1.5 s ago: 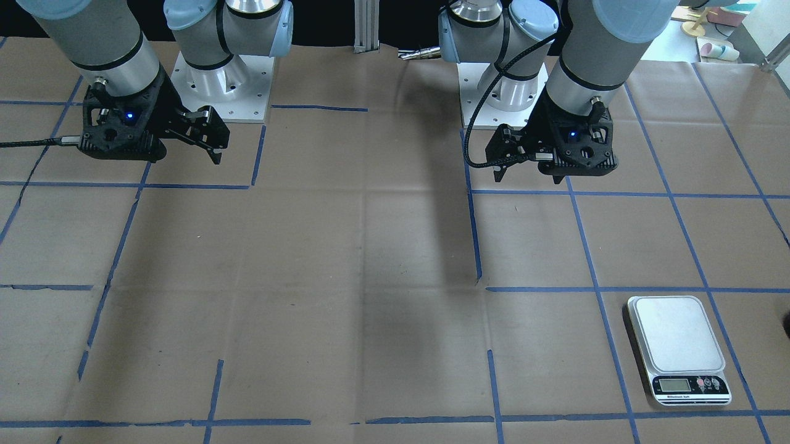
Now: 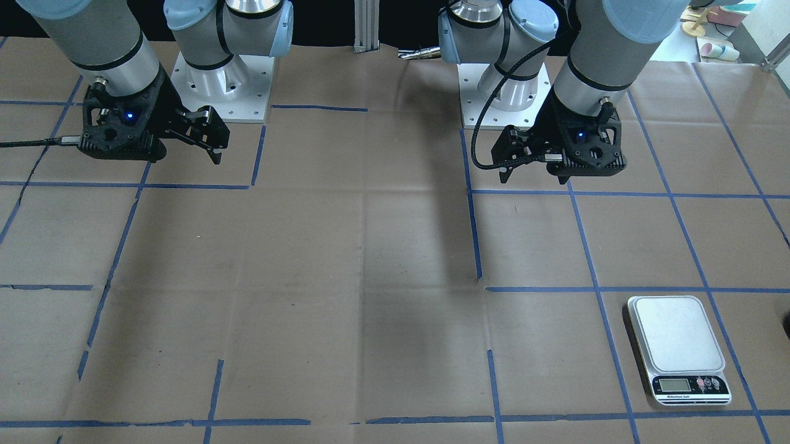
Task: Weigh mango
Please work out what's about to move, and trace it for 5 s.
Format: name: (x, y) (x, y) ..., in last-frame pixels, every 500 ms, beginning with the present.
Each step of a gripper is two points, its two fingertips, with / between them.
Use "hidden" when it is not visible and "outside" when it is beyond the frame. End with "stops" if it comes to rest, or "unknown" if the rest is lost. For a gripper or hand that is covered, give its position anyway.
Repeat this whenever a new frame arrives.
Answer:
robot's left gripper: (558, 181)/(505, 180) (595, 186)/(543, 187) (702, 216)/(652, 218) (781, 263)/(736, 267) outside outside outside outside/(787, 334) outside/(788, 328) (780, 315)/(752, 317) (711, 319)/(681, 317)

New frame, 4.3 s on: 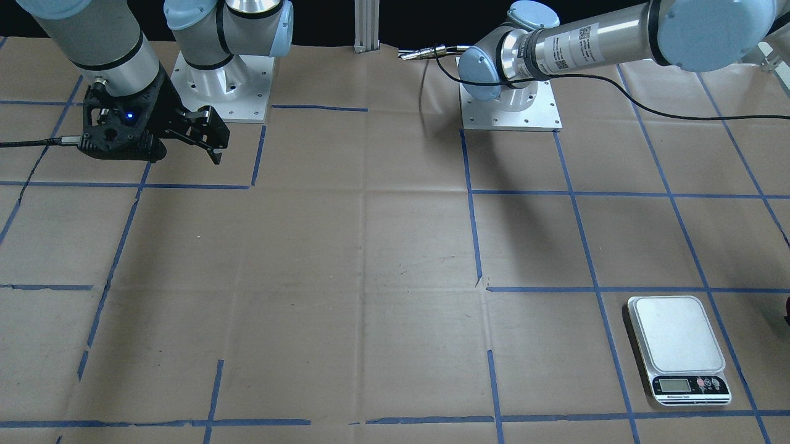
robot's left gripper: outside/(783, 321) (737, 315)/(708, 315) (699, 321)/(669, 319) (695, 325)/(666, 323) (696, 326)/(665, 323) (709, 324)/(665, 320) (744, 288)/(693, 288) (660, 241)/(601, 241) (575, 197)/(518, 199) (575, 194)/(518, 197) (573, 183)/(517, 185)

